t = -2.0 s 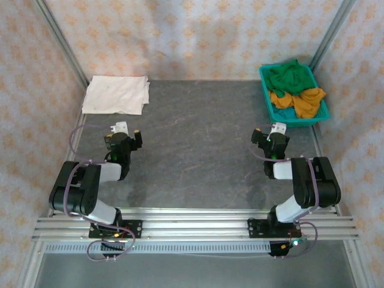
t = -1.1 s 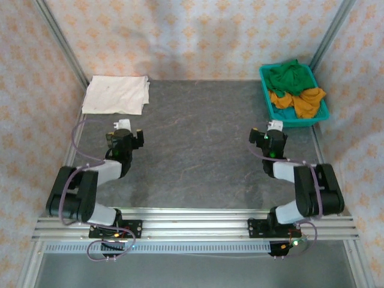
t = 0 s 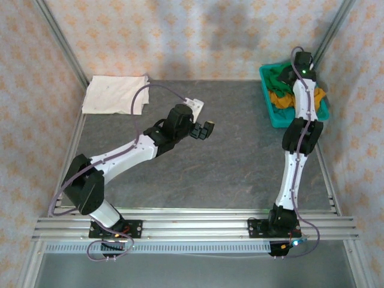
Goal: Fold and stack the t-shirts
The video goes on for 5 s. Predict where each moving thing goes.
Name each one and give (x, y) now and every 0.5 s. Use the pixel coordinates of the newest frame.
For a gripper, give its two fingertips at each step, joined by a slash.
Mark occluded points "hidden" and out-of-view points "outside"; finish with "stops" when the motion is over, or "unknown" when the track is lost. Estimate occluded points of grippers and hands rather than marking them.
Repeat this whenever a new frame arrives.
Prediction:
green t-shirt: (289, 78) (289, 79) (287, 73) (273, 43) (211, 100) (205, 121) (205, 124) (205, 124) (205, 124) (197, 125) (187, 127)
robot's left gripper: (190, 113)/(210, 122) (188, 114)/(207, 124) (186, 111)/(203, 119) (165, 102)/(184, 109) (145, 114)/(166, 122) (155, 131)/(174, 138) (171, 135)/(186, 141) (173, 135)/(179, 137) (170, 136)/(179, 138) (174, 136)/(174, 137) (169, 123)/(169, 123)
robot's right gripper: (284, 78)/(299, 87) (287, 83)/(288, 84) (292, 63)/(293, 63) (280, 21)/(280, 21) (220, 77)/(220, 77) (205, 92)/(217, 95) (225, 133)/(236, 137) (224, 144)/(235, 150) (218, 143)/(230, 148) (214, 151)/(226, 154) (218, 151)/(218, 151)

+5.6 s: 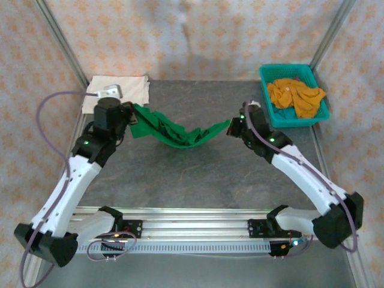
green t-shirt: (175, 130) (177, 138) (175, 141) (179, 141) (188, 141) (196, 139) (197, 137) (198, 134) stops
robot's left gripper: (127, 104)/(127, 104) (79, 99)/(79, 99) (60, 106)/(60, 106) (88, 59)/(88, 59) (143, 65)/(159, 67) (127, 93)/(142, 91) (152, 129)/(157, 128) (171, 111)/(176, 110) (167, 101)/(173, 101) (129, 151)/(139, 148) (134, 166)/(144, 163)
robot's right gripper: (234, 122)/(234, 122) (258, 105)/(258, 105) (274, 117)/(274, 117) (263, 90)/(263, 90) (237, 79)/(245, 82) (233, 99)/(241, 102) (236, 129)/(237, 129) (237, 124)/(238, 124) (239, 110)/(243, 112) (240, 140)/(246, 141) (239, 136)/(245, 138)

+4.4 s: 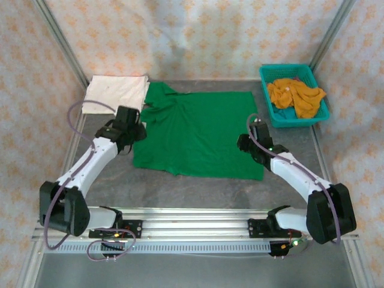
green t-shirt: (199, 133) (199, 133) (201, 132) (205, 130) (207, 129) (207, 129) (202, 132) (197, 135) (193, 137) stops
robot's left gripper: (130, 134)/(141, 131) (133, 163)/(143, 160) (141, 159)/(141, 159) (168, 115)/(169, 115) (164, 127)/(171, 127) (166, 135)/(172, 135) (168, 134)/(168, 134) (128, 155)/(128, 155) (130, 185)/(130, 185) (137, 182)/(137, 182) (135, 179)/(135, 179)
robot's right gripper: (242, 139)/(247, 141) (239, 137)/(245, 138) (239, 135)/(245, 137) (241, 134)/(247, 136) (240, 134)/(247, 136) (240, 134)/(247, 136) (241, 135)/(248, 137) (260, 152)/(267, 157) (257, 173)/(264, 181) (244, 177)/(252, 185) (249, 180)/(249, 180)

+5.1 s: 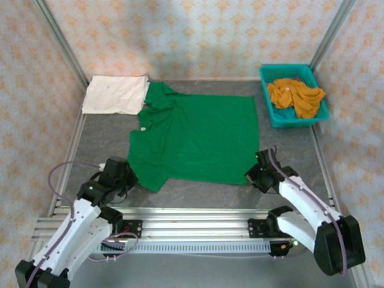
green t-shirt: (194, 137) (195, 140) (197, 135) (197, 131) (197, 129) (197, 128) (198, 130) (198, 135) stops
robot's left gripper: (134, 178)/(134, 178) (128, 173)/(128, 173) (140, 150)/(140, 150) (145, 130)/(145, 130) (148, 116)/(149, 116) (137, 125)/(148, 125) (138, 150)/(146, 150) (134, 168)/(141, 166) (137, 147)/(144, 145) (154, 143)/(162, 141) (160, 141)/(167, 140)
robot's right gripper: (250, 179)/(250, 179) (260, 176)/(260, 176) (260, 163)/(260, 163) (258, 149)/(258, 149) (256, 135)/(259, 137) (256, 133)/(261, 136) (250, 152)/(255, 154) (252, 163)/(255, 165) (249, 151)/(253, 153) (240, 141)/(244, 144) (239, 140)/(244, 142)

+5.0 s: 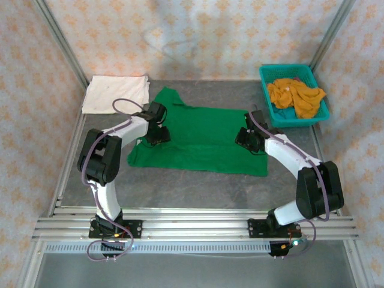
robot's left gripper: (160, 141)/(166, 140) (161, 144)/(167, 143) (165, 140)/(166, 140) (166, 137)/(168, 137) (168, 136)/(168, 136) (186, 120)/(193, 121) (143, 132)/(151, 131) (136, 156)/(141, 154) (123, 162)/(127, 160) (147, 143)/(150, 142) (140, 156)/(143, 154)
robot's right gripper: (239, 140)/(244, 142) (239, 140)/(244, 142) (239, 140)/(244, 143) (239, 140)/(244, 143) (238, 140)/(243, 143) (238, 138)/(242, 141) (238, 138)/(243, 141) (237, 145)/(242, 148) (242, 152)/(246, 155) (233, 146)/(235, 148) (234, 150)/(238, 152)

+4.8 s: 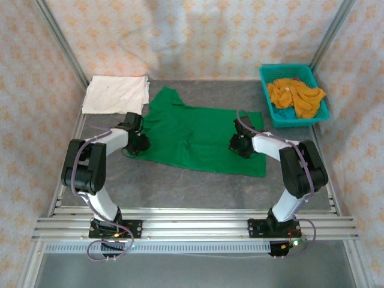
green t-shirt: (199, 136) (199, 151) (199, 151) (199, 151) (199, 151) (199, 151) (197, 147) stops
robot's left gripper: (142, 149)/(146, 148) (138, 175)/(141, 173) (140, 129)/(145, 127) (154, 97)/(163, 96) (153, 105)/(164, 104) (160, 102)/(166, 102) (160, 99)/(160, 99) (155, 89)/(156, 89) (154, 104)/(154, 104) (145, 103)/(145, 103) (134, 102)/(134, 102)
robot's right gripper: (233, 148)/(237, 150) (237, 158)/(241, 161) (232, 130)/(237, 132) (230, 124)/(235, 126) (233, 130)/(239, 133) (234, 130)/(240, 133) (243, 126)/(250, 130) (248, 117)/(254, 120) (250, 115)/(258, 119) (246, 113)/(254, 116) (240, 112)/(246, 115)

